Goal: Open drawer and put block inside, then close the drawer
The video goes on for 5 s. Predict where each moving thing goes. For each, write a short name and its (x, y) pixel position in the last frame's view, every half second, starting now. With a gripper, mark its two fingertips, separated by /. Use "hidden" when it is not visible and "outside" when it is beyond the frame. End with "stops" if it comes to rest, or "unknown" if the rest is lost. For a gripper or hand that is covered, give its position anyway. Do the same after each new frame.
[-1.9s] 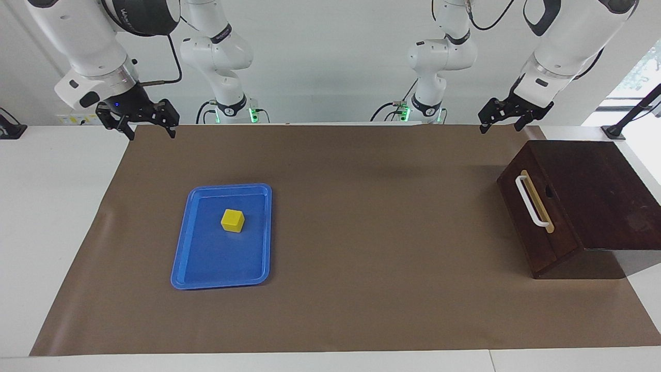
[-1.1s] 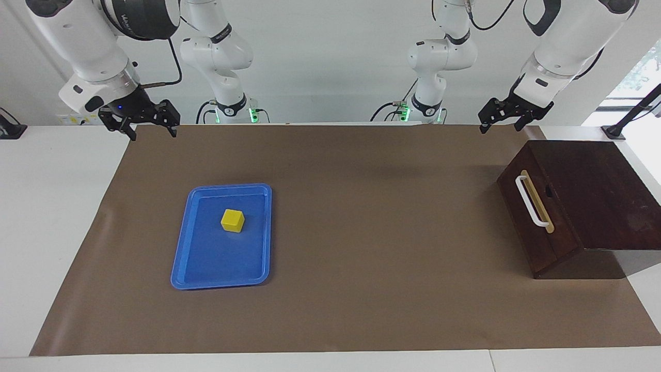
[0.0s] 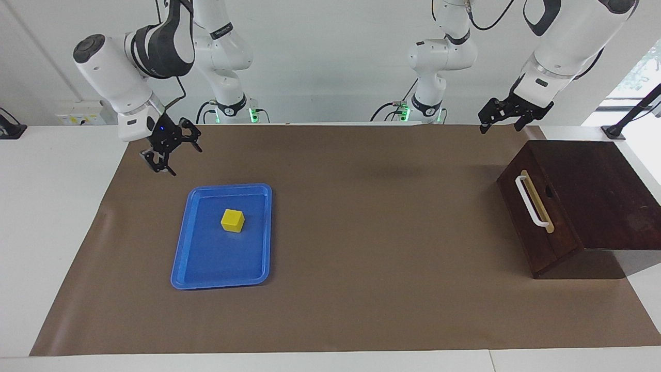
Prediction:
yellow block: (232, 220) (232, 220) (232, 220) (232, 220) (232, 220) (232, 220) (232, 220) (232, 220) (232, 220) (240, 220) (277, 199)
wooden drawer with white handle: (574, 205) (574, 205) (574, 205) (574, 205) (574, 205) (574, 205) (567, 205) (534, 206) (519, 207) stops
robot's left gripper: (484, 131)/(516, 128) (495, 135)/(527, 132) (515, 157)/(550, 150) (511, 185)/(547, 178) (498, 201)/(534, 198) (503, 206)/(538, 202) (498, 208)/(531, 205) (453, 211)/(485, 208) (443, 210)/(474, 207) (439, 205)/(471, 200) (440, 181)/(467, 169)
robot's right gripper: (174, 173)/(198, 152) (206, 208)/(222, 183) (217, 218)/(233, 194) (222, 228)/(235, 203) (221, 229)/(233, 205) (223, 230)/(234, 206) (224, 230)/(234, 206) (228, 229)/(236, 210) (230, 228)/(236, 214) (236, 229)/(241, 215) (277, 206)/(278, 191)

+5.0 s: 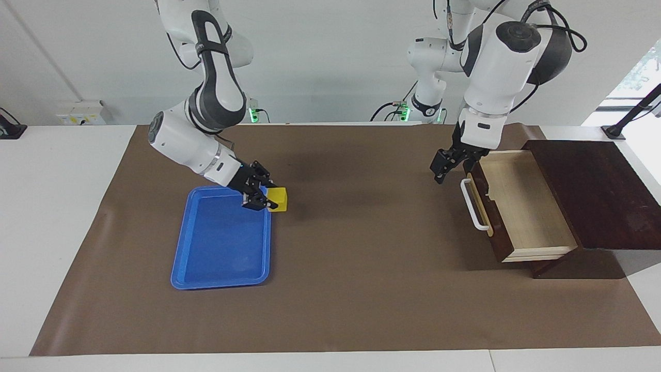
yellow block: (276, 199) (308, 183) (333, 170) (349, 161) (349, 161) (349, 162) (349, 162) (349, 162) (350, 162) (379, 161) (445, 164)
robot's left gripper: (440, 182)/(467, 170) (417, 173)/(427, 150) (394, 172)/(392, 147) (368, 169)/(365, 144) (363, 171)/(357, 147) (361, 172)/(356, 150) (357, 169)/(353, 156) (357, 169)/(353, 156) (356, 168)/(353, 155) (383, 170)/(378, 156) (450, 169)/(444, 154)
robot's right gripper: (275, 207)/(277, 192) (313, 189)/(312, 174) (345, 170)/(343, 156) (350, 169)/(347, 154) (350, 169)/(347, 154) (350, 169)/(347, 155) (349, 169)/(346, 155) (349, 169)/(346, 155) (348, 173)/(343, 151) (341, 174)/(336, 148) (315, 182)/(314, 154)

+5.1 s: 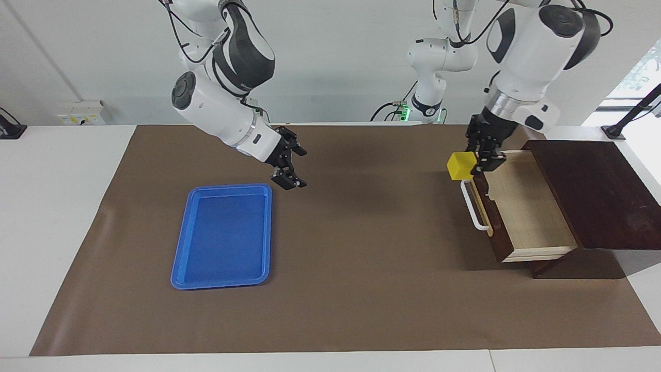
yellow block: (462, 165) (513, 178) (505, 183) (503, 186) (504, 186) (505, 186) (513, 185) (526, 184) hidden hidden hidden
wooden drawer with white handle: (517, 207) (517, 207) (517, 207) (517, 207) (517, 207) (518, 206) (525, 204) (546, 204) (572, 205) stops
robot's left gripper: (474, 173)/(467, 157) (530, 185)/(521, 170) (517, 190)/(510, 175) (518, 191)/(509, 173) (507, 186)/(495, 161) (478, 205)/(469, 180) (491, 208)/(481, 183) (528, 207)/(515, 183) (546, 205)/(532, 181) (547, 204)/(534, 180) (518, 179)/(528, 156)
robot's right gripper: (305, 184)/(305, 156) (254, 184)/(261, 154) (214, 170)/(231, 141) (182, 156)/(211, 131) (151, 145)/(187, 131) (137, 127)/(175, 121) (122, 127)/(162, 125) (128, 148)/(166, 146) (127, 147)/(165, 145) stops

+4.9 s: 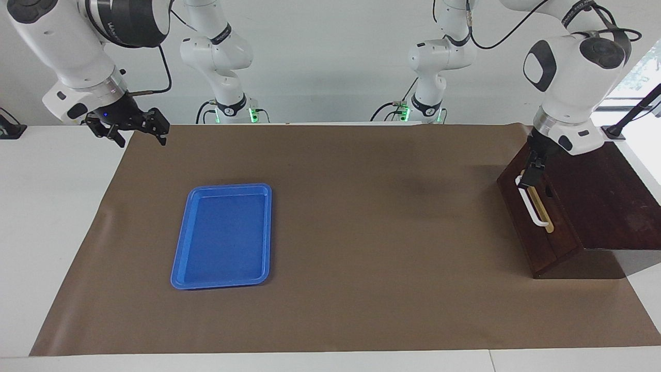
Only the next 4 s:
robot's left gripper: (523, 186)/(529, 162) (492, 159)/(519, 147) (492, 146)/(524, 142) (492, 144)/(526, 142) (492, 139)/(526, 138) stops

